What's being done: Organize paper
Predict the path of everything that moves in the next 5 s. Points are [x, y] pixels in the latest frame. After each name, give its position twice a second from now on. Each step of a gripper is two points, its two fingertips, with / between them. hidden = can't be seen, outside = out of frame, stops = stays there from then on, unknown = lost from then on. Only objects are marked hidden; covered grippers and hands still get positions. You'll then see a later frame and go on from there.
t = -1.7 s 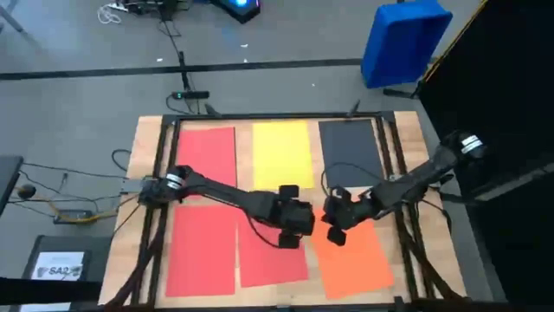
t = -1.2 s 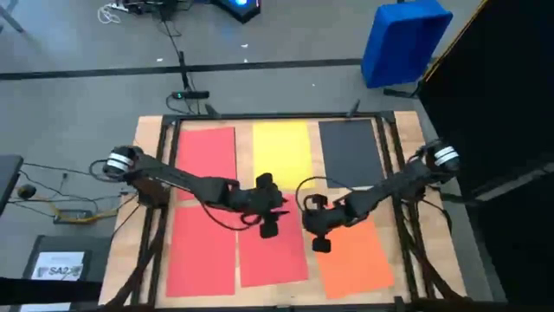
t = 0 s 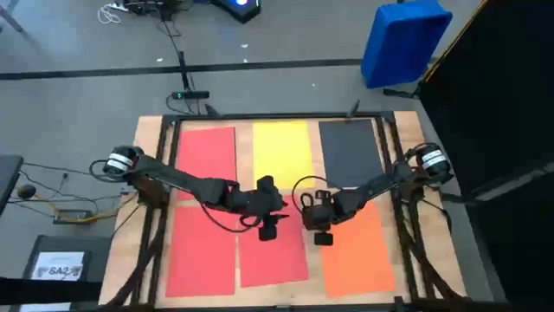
orange paper sheet: [355, 250] [359, 249] [362, 248] [364, 248] [367, 247] stops
robot's left gripper: [288, 205]/[288, 214] [288, 205]/[289, 214] [288, 206]/[289, 214] [289, 206]/[290, 215] [289, 206]/[290, 215] [289, 206]/[290, 215] [289, 206]/[290, 215] [289, 206]/[290, 215] [281, 212]/[282, 221] [282, 231]/[283, 239] [280, 229]/[281, 237]
robot's right gripper: [318, 222]/[318, 220] [322, 219]/[322, 217] [321, 243]/[320, 240] [325, 267]/[324, 264] [337, 271]/[336, 268] [338, 271]/[338, 268] [340, 271]/[339, 269] [333, 266]/[333, 264] [318, 241]/[318, 239] [320, 218]/[320, 216] [317, 212]/[317, 210]

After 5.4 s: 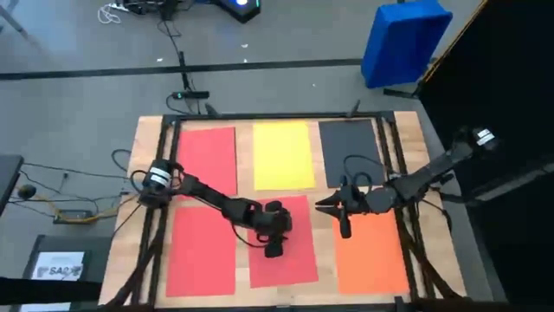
robot's left gripper: [288, 230]/[288, 238] [294, 225]/[294, 233] [295, 221]/[295, 229] [270, 192]/[270, 195] [262, 193]/[262, 193] [262, 193]/[262, 193] [262, 193]/[262, 193] [261, 194]/[261, 194] [230, 185]/[230, 185] [216, 184]/[216, 184] [214, 206]/[214, 206]
robot's right gripper: [316, 208]/[316, 206] [316, 208]/[316, 206] [316, 209]/[316, 206] [297, 221]/[296, 219] [295, 231]/[295, 229] [306, 234]/[306, 231] [308, 234]/[308, 231] [298, 230]/[298, 228] [280, 214]/[280, 212] [261, 199]/[260, 196] [249, 211]/[249, 208]

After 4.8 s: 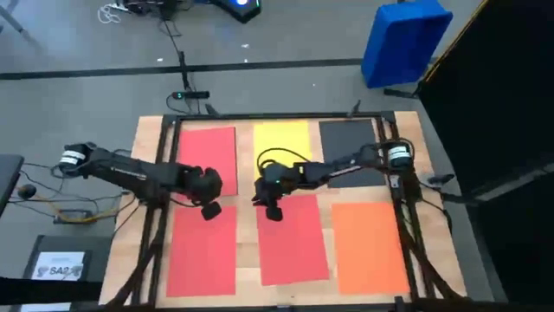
robot's left gripper: [215, 197]/[215, 197] [210, 221]/[210, 221] [215, 203]/[215, 203] [230, 190]/[233, 199] [234, 189]/[238, 198] [233, 191]/[236, 200] [235, 192]/[237, 197] [235, 193]/[236, 198] [235, 195]/[236, 199] [221, 192]/[222, 196] [219, 187]/[222, 200]
robot's right gripper: [253, 205]/[253, 202] [242, 212]/[242, 207] [243, 206]/[243, 200] [258, 188]/[259, 181] [261, 193]/[262, 187] stops

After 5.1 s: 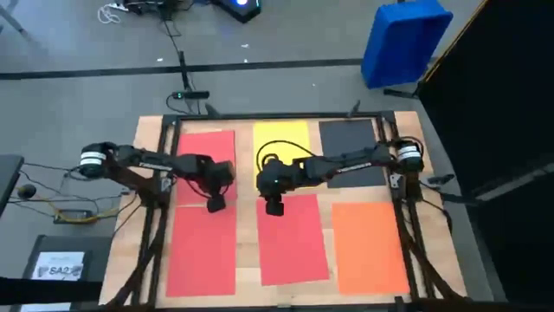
red paper sheet: [207, 167] [212, 167] [215, 165] [214, 158] [214, 158] [215, 156] [214, 157] [214, 158] [214, 158] [216, 159] [218, 161]
black paper sheet: [208, 167] [213, 167] [216, 167] [216, 164] [216, 164] [216, 162] [216, 163] [217, 164] stops
robot's left gripper: [218, 187]/[221, 201] [227, 187]/[229, 200] [232, 185]/[235, 193] [228, 178]/[230, 187] [224, 177]/[227, 188] [226, 176]/[229, 189] [226, 179]/[228, 187] stops
robot's right gripper: [260, 196]/[260, 189] [260, 196]/[260, 189] [257, 201]/[257, 195] [252, 198]/[252, 193] [252, 201]/[253, 196] [252, 202]/[253, 196] [251, 192]/[253, 187] [249, 184]/[251, 181] [251, 177]/[254, 174] [248, 181]/[250, 178] [245, 182]/[247, 179]

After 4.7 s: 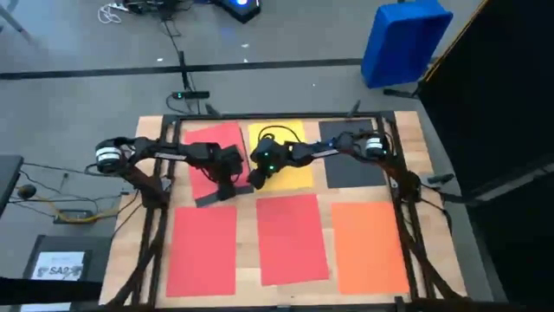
robot's left gripper: [230, 180]/[232, 188] [229, 182]/[230, 189] [228, 182]/[229, 190] [230, 178]/[231, 186] [236, 177]/[238, 185] [241, 174]/[243, 183] [238, 174]/[241, 183] [239, 172]/[242, 180] [239, 173]/[241, 179] [239, 174]/[240, 176] [239, 173]/[239, 173]

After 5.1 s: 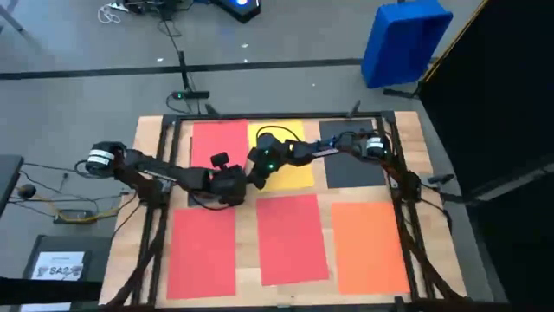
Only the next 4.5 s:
robot's left gripper: [239, 173]/[239, 173] [238, 173]/[238, 173] [238, 172]/[238, 172] [238, 171]/[238, 171] [242, 171]/[242, 171] [232, 167]/[233, 172] [207, 179]/[212, 188] [200, 175]/[206, 184] [204, 173]/[204, 173] [208, 163]/[208, 163]
robot's right gripper: [244, 183]/[244, 183] [249, 189]/[249, 185] [251, 172]/[251, 160] [242, 173]/[241, 161] [240, 170]/[239, 166] [240, 166]/[240, 166] [240, 165]/[240, 165] [239, 167]/[239, 167] [235, 165]/[235, 165] [231, 167]/[231, 167]

